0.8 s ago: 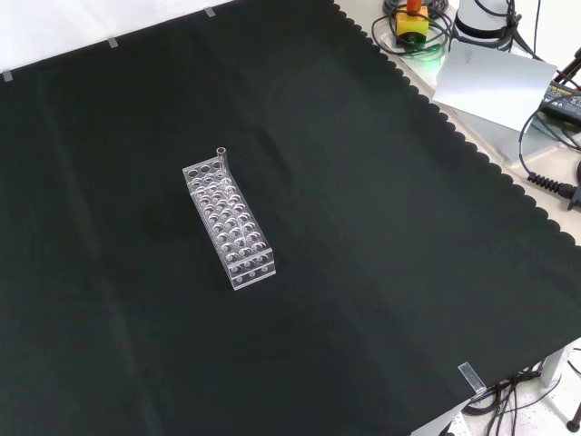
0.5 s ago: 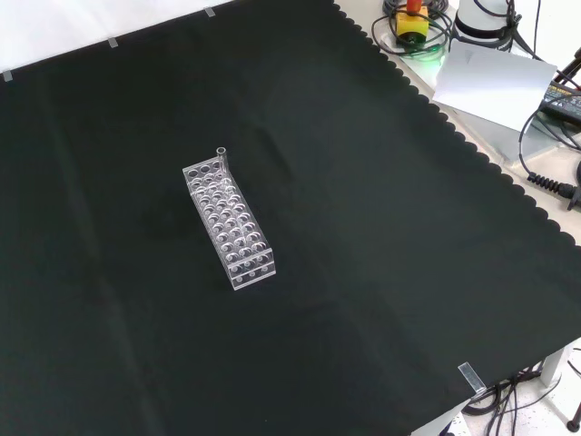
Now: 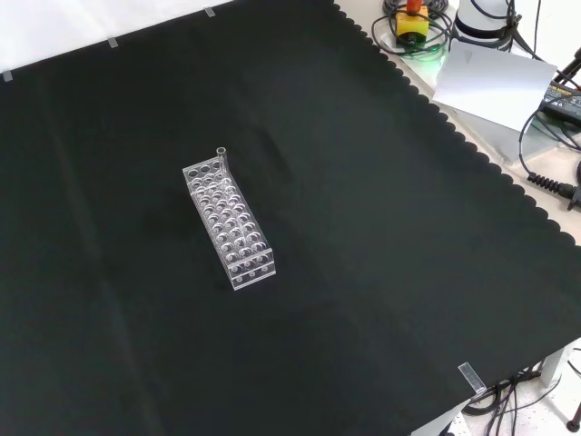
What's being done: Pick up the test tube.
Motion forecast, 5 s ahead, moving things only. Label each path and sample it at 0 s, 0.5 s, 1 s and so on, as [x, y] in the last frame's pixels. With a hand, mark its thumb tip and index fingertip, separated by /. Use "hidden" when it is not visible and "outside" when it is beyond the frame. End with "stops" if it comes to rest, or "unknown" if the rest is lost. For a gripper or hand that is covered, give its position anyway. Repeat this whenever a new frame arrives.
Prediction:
white and black robot hand: outside outside outside [248, 58]/[180, 54] [239, 90]/[176, 90] [239, 116]/[179, 121] [243, 136]/[187, 145] [246, 148]/[197, 159] [247, 158]/[205, 169] [244, 161]/[207, 168] [236, 165]/[208, 167]

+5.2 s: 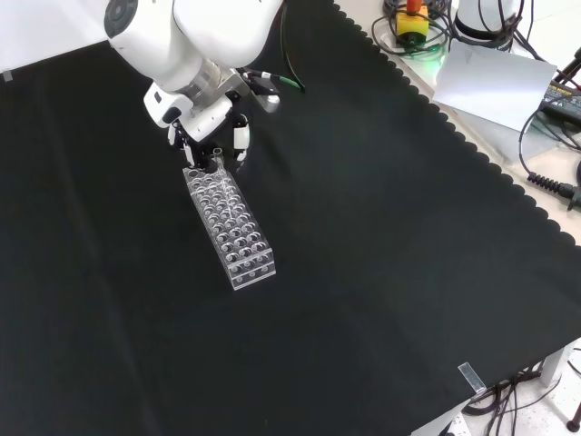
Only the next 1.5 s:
clear test tube: [222, 173] [221, 171] [218, 159] [213, 137]
white and black robot hand: [231, 167]/[209, 167] [230, 166]/[209, 165] [227, 153]/[207, 152] [222, 131]/[203, 129]

